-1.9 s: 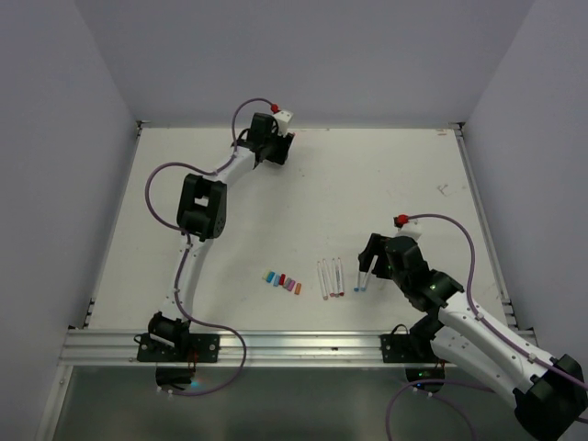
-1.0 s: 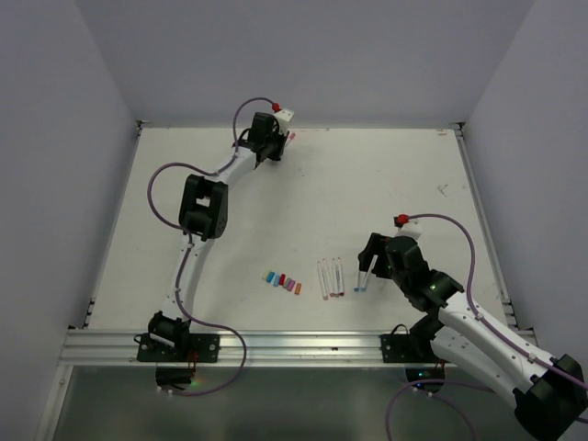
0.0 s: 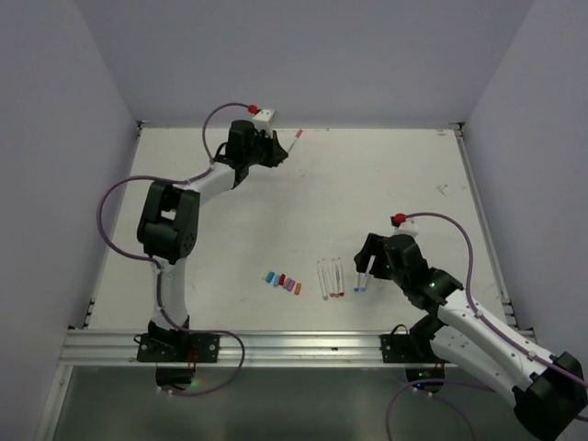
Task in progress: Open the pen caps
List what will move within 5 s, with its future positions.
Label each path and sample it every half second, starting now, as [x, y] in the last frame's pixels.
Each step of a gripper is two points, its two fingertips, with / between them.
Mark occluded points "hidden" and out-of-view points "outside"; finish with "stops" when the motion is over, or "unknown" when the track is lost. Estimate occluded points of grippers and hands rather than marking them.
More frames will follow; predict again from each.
pink pen cap: [299, 133] [317, 177] [325, 198] [325, 209] [324, 212] [323, 220] [326, 233] hidden hidden hidden hidden
white pen with pink end: [290, 148] [306, 196] [313, 219] [314, 230] [316, 233] [319, 242] [326, 256] [321, 267] [315, 272] [313, 274] [314, 263]
robot's left gripper: [287, 155]/[287, 155] [310, 210]/[310, 210] [306, 230]/[306, 230] [311, 238]/[311, 238] [312, 240]/[313, 240] [289, 233]/[305, 237] [267, 228]/[286, 229] [305, 233]/[315, 238] [313, 243]/[317, 248] [318, 247]/[319, 248] [314, 233]/[316, 233]
robot's right gripper: [356, 257]/[379, 261] [329, 243]/[346, 246] [320, 228]/[332, 231] [312, 224]/[316, 226] [310, 226]/[312, 227] [314, 237]/[317, 237] [320, 250]/[323, 250] [310, 271]/[312, 269] [305, 269]/[306, 268] [305, 269]/[306, 268] [306, 257]/[308, 256]

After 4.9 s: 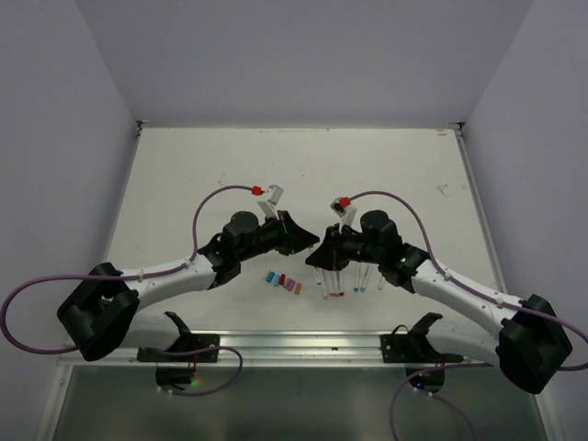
pink pen cap: hidden hidden hidden [294, 238] [293, 237] [303, 253] [302, 248] [299, 244] [298, 242] hidden hidden
white pen with pink end: [314, 264] [309, 255] [303, 261] [301, 259] [307, 256] [318, 271] [317, 267] [313, 263] [310, 261] [309, 263] [326, 269]
robot's left gripper: [315, 236]/[317, 237] [307, 228]/[309, 227] [309, 232]/[310, 232] [297, 224]/[298, 224] [268, 199]/[268, 199] [270, 210]/[283, 208] [296, 232]/[303, 233] [296, 236]/[304, 235] [301, 236]/[305, 236] [298, 235]/[298, 235] [265, 195]/[265, 195]
robot's right gripper: [307, 261]/[309, 260] [307, 250]/[310, 249] [297, 257]/[299, 256] [291, 254]/[292, 252] [306, 266]/[308, 265] [313, 278]/[316, 276] [306, 265]/[309, 263] [304, 260]/[307, 259] [300, 256]/[303, 255] [298, 256]/[300, 255] [317, 265]/[320, 264]

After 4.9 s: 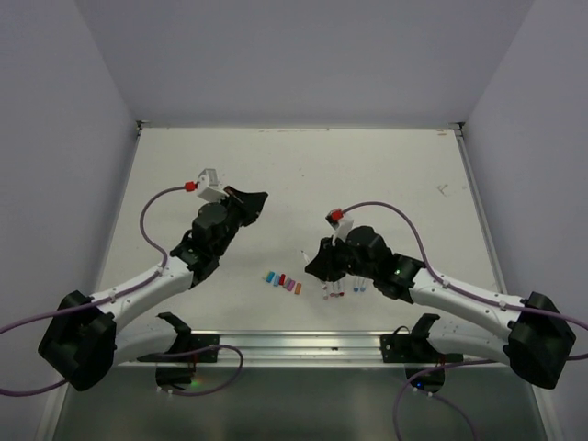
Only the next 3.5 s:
white pen with pink end: [313, 270] [365, 265] [399, 267] [404, 272] [400, 277] stops
robot's left gripper: [265, 195]/[265, 194] [262, 222]/[263, 222] [253, 249]/[254, 249] [252, 259]/[252, 259] [255, 261]/[255, 261] [257, 267]/[257, 267] [254, 270]/[262, 268] [240, 266]/[263, 261]
robot's right gripper: [307, 268]/[310, 266] [364, 256]/[368, 256] [400, 262]/[403, 264] [405, 271]/[408, 273] [397, 273]/[403, 276] [389, 265]/[409, 273] [387, 258]/[411, 268] [385, 254]/[416, 267]

